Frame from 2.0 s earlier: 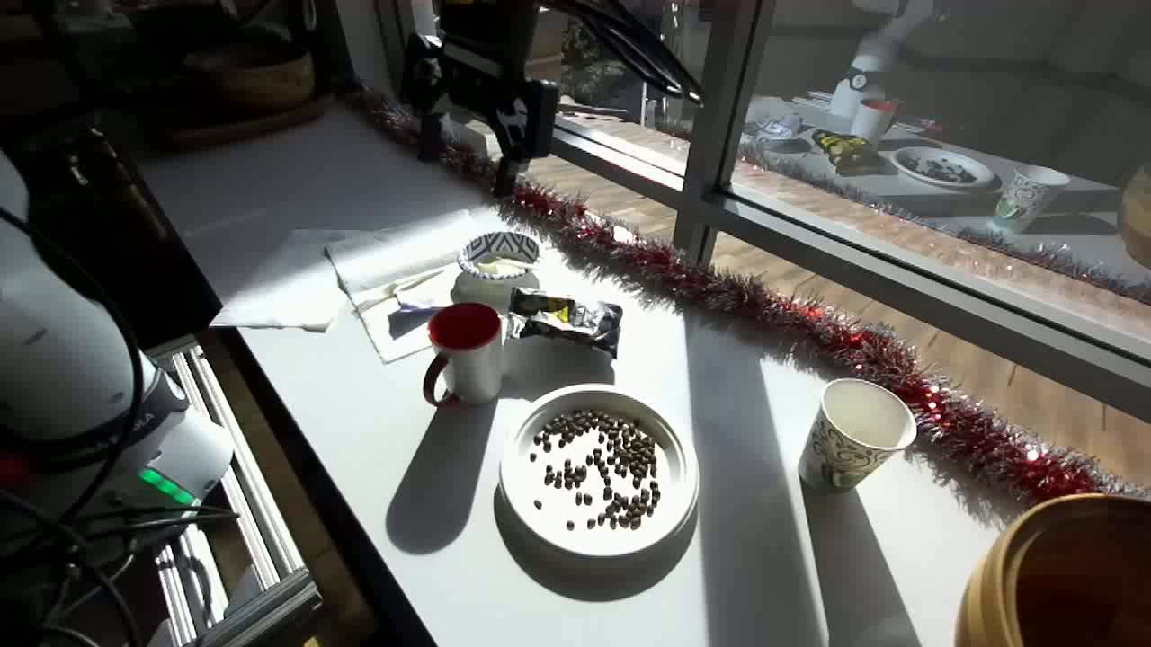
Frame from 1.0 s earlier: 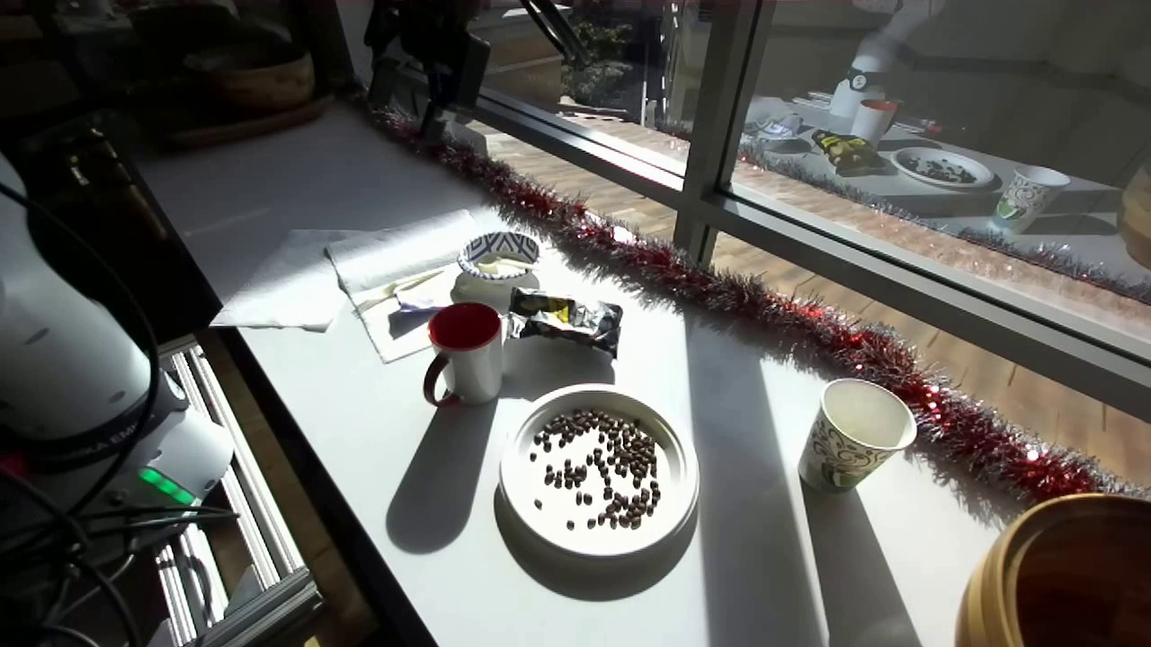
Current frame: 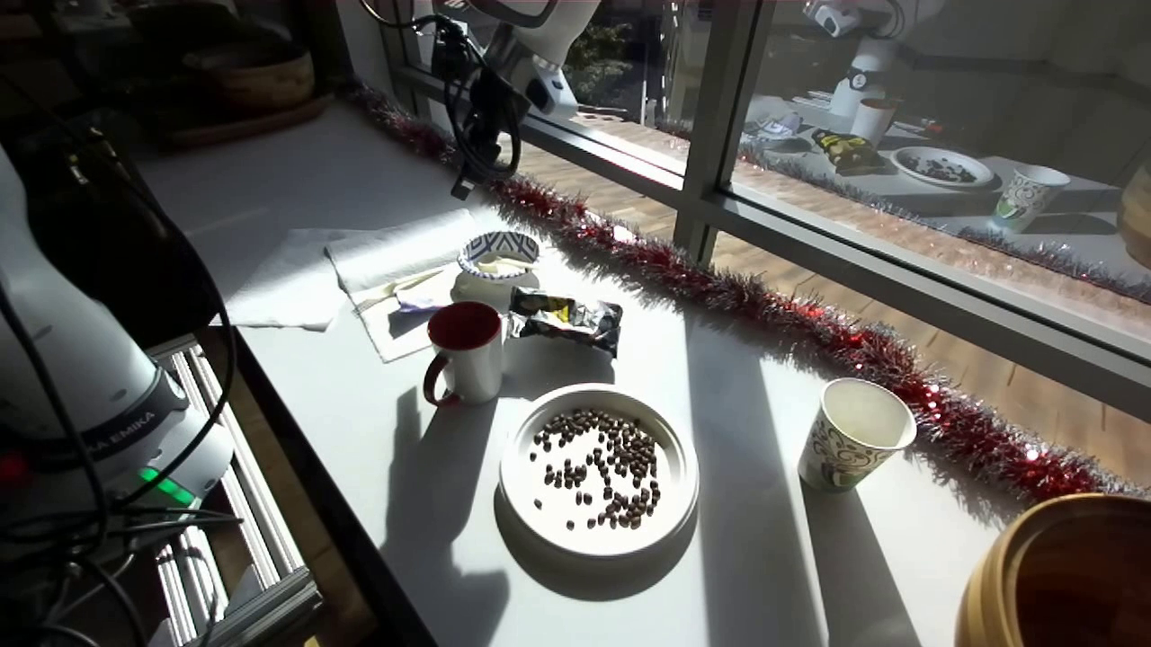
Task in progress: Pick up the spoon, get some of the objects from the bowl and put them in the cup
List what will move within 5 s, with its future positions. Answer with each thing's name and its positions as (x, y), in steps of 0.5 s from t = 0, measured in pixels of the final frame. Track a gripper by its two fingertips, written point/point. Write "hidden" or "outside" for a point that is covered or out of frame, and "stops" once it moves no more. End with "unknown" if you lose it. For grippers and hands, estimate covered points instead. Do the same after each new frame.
gripper: (458, 198)/(459, 167) (473, 201)/(481, 169) (482, 253)/(501, 220) (493, 263)/(508, 244) (500, 266)/(502, 263) (502, 268)/(510, 260) (502, 273)/(523, 254) (514, 265)/(530, 244) (522, 254)/(529, 240) (521, 269)/(526, 255) (523, 267)/(525, 262)

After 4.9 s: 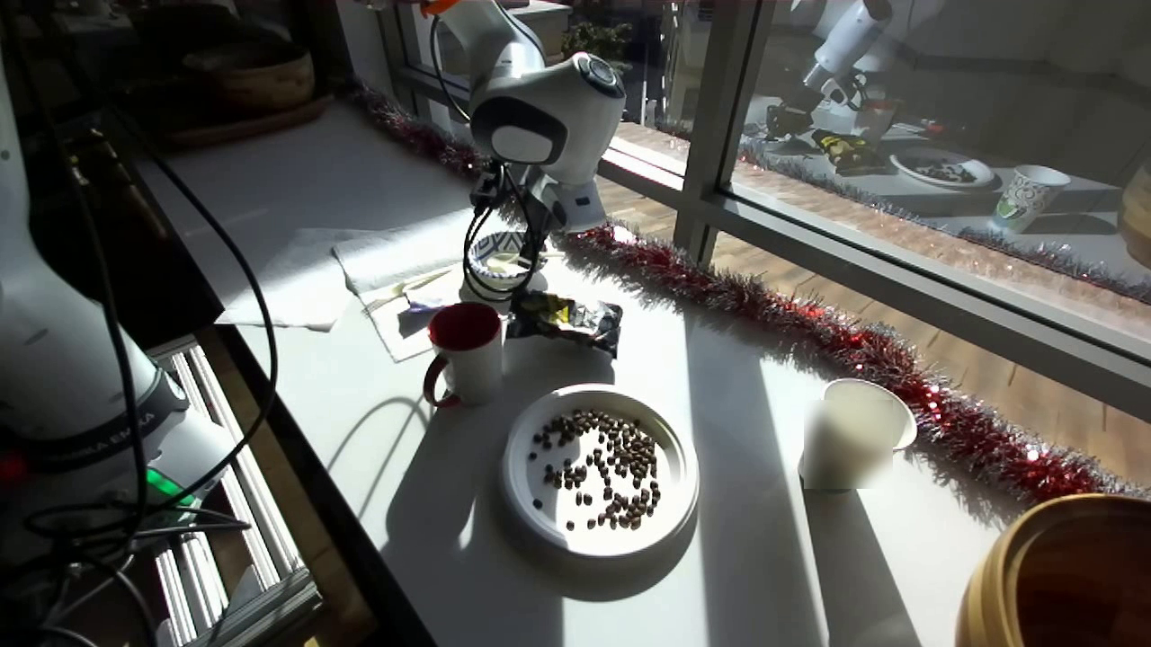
pale plastic spoon: (513, 266) (509, 251) (526, 325) (529, 355) (554, 395) (583, 453) (608, 490) (633, 503) (658, 512) (674, 508) (670, 492)
gripper: (523, 267)/(525, 262) (513, 260)/(517, 255) (543, 339)/(551, 335) (553, 372)/(562, 368) (580, 401)/(589, 397) (614, 469)/(625, 465) (648, 518)/(660, 514) (661, 531)/(673, 528) (665, 527)/(677, 524) (674, 515)/(685, 512) (674, 503)/(685, 499)

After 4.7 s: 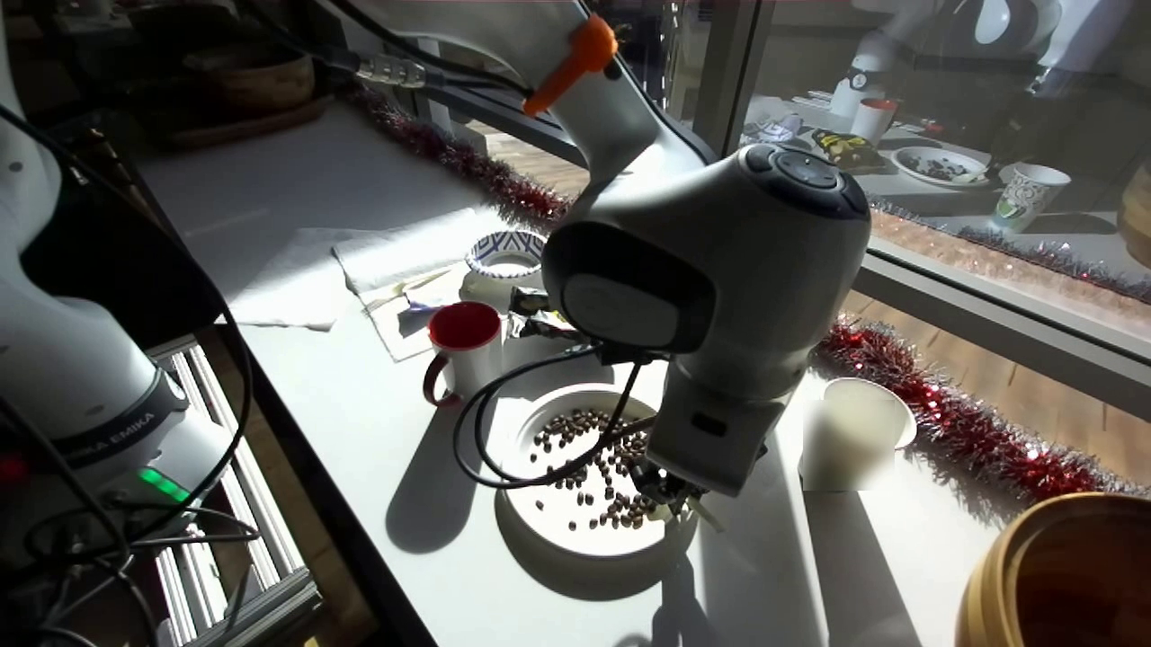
pale plastic spoon: (674, 501) (667, 483) (659, 465) (644, 446) (634, 437) (645, 455) (658, 475) (655, 476) (651, 473) (645, 464) (632, 449)
gripper: (674, 509)/(685, 505) (674, 497)/(684, 494) (667, 481)/(678, 477) (647, 459)/(656, 455) (632, 446)/(641, 442) (652, 468)/(662, 463) (668, 495)/(679, 489) (662, 498)/(672, 493) (656, 494)/(666, 488) (654, 481)/(664, 476) (636, 465)/(644, 459)

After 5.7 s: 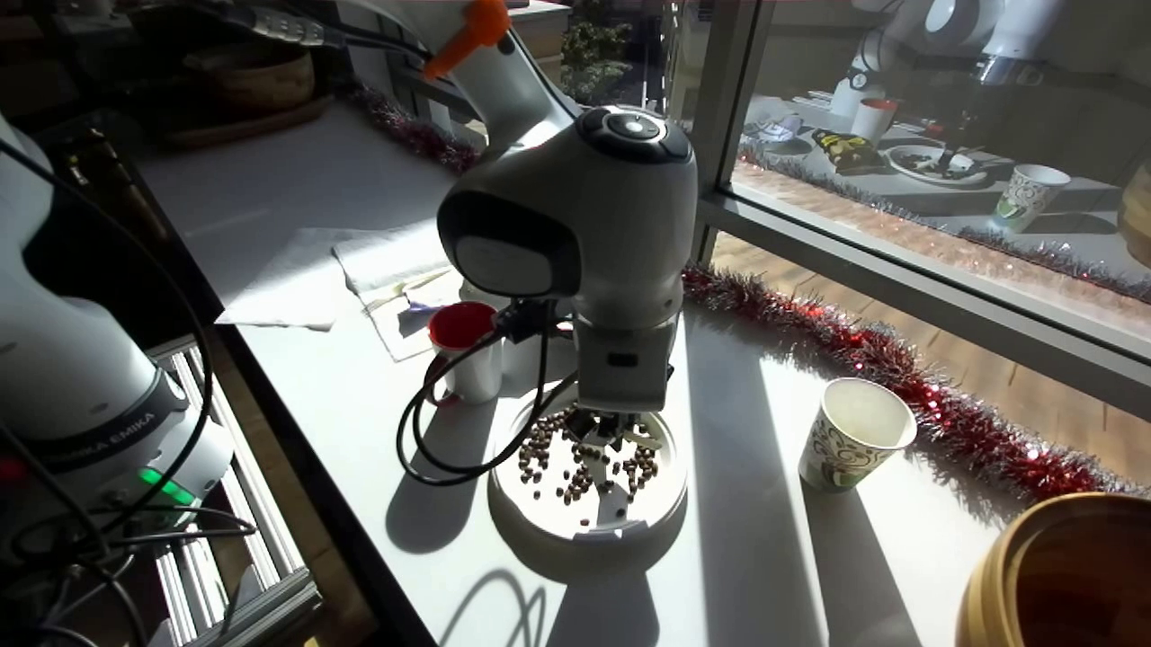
pale plastic spoon: (608, 430) (595, 423) (584, 419) (579, 423) (585, 435) (598, 410) (665, 386) hidden hidden hidden hidden
gripper: (615, 447)/(623, 440) (603, 433)/(611, 427) (582, 430)/(589, 423) (574, 435)/(580, 428) (570, 448)/(577, 440) (585, 429)/(593, 423) (647, 403)/(658, 400) (718, 418)/(730, 419) (801, 417)/(815, 422) (839, 411)/(853, 415) (854, 424)/(869, 428)

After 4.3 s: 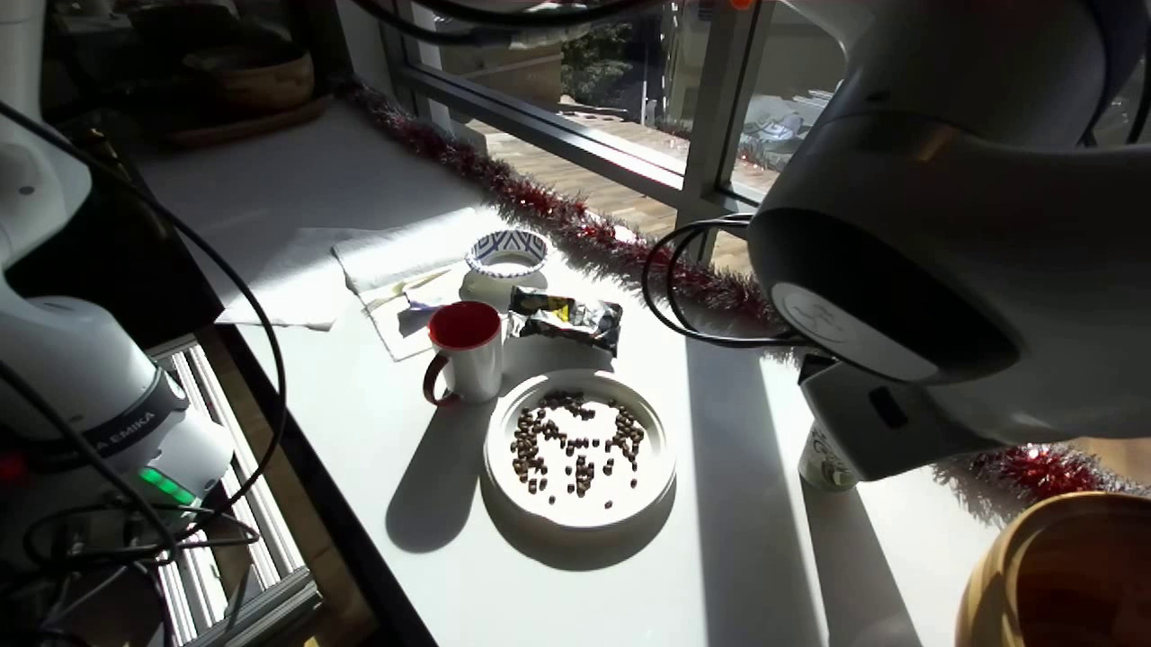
pale plastic spoon: hidden hidden hidden hidden hidden (897, 452) (893, 438) (893, 417) (897, 411) (907, 396) (935, 368)
gripper: (837, 412)/(851, 416) (842, 414)/(857, 419) (871, 444)/(887, 448) (882, 459)/(898, 462) (882, 460)/(900, 461) (884, 458)/(901, 457) (887, 451)/(904, 448) (889, 427)/(905, 421) (899, 428)/(914, 421) (931, 420)/(945, 411) (944, 406)/(957, 395)

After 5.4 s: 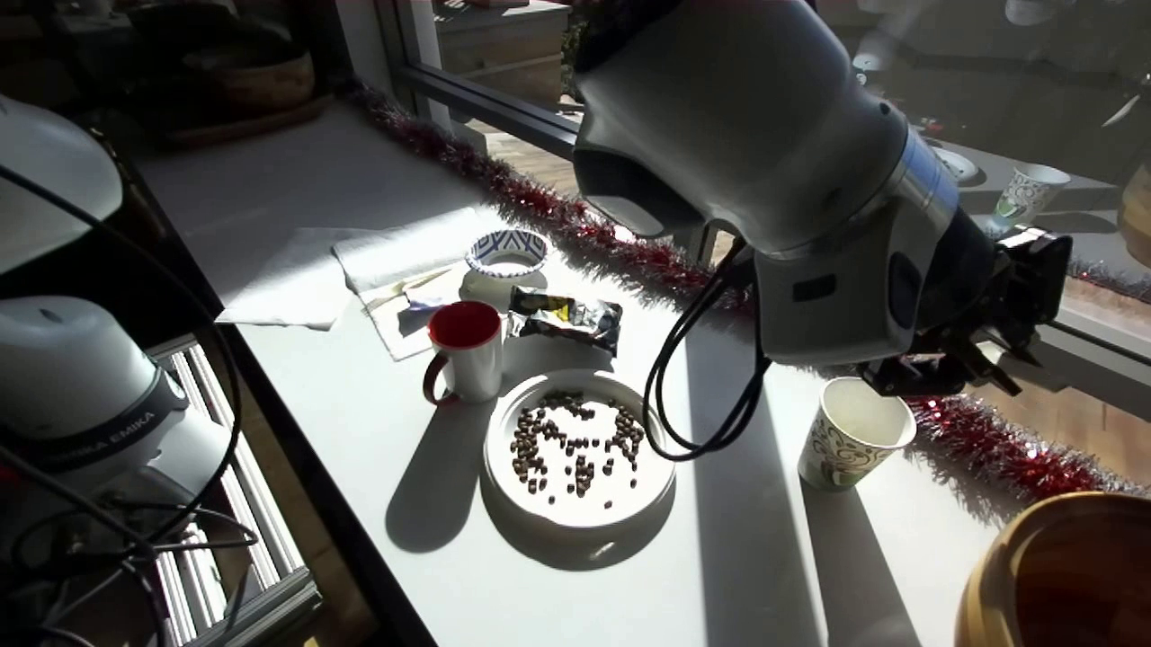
pale plastic spoon: (978, 358) hidden hidden (755, 226) (707, 262) (678, 297) (669, 352) (679, 388) (696, 393) stops
gripper: (1007, 384)/(1024, 371) (929, 250)/(943, 236) (782, 221)/(792, 210) (765, 232)/(775, 221) (690, 272)/(699, 263) (664, 303)/(672, 297) (654, 357)/(663, 352) (663, 381)/(671, 377) (677, 384)/(704, 373) (708, 366)/(767, 313) (668, 276)/(708, 195)

